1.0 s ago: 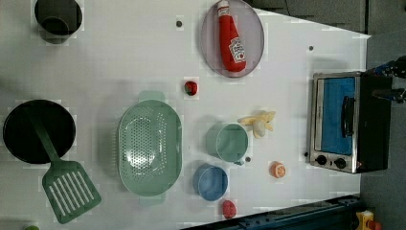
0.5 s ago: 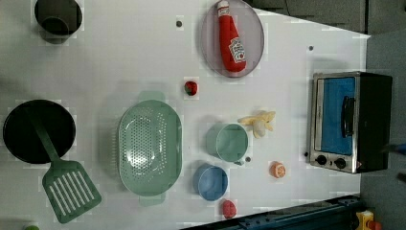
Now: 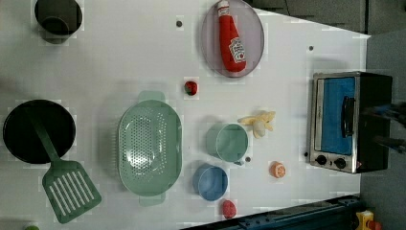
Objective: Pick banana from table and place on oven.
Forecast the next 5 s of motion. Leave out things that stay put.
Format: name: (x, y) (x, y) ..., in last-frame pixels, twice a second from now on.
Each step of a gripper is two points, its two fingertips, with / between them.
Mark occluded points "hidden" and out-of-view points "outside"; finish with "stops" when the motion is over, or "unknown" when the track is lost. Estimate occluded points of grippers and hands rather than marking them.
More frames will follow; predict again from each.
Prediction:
peeled toy banana: (259, 123) (259, 123) (259, 123) (259, 123) (267, 122) (283, 116) (306, 112) (390, 117) (403, 107) (395, 118) (399, 132)
black robot gripper: (361, 112)/(372, 140) (303, 110)/(317, 133) (270, 111)/(285, 132) (250, 120)/(266, 138) (255, 117)/(270, 133) (271, 114)/(285, 128) (295, 111)/(307, 123) (383, 114)/(396, 127) outside (389, 115)/(401, 127) (397, 132)/(404, 142)

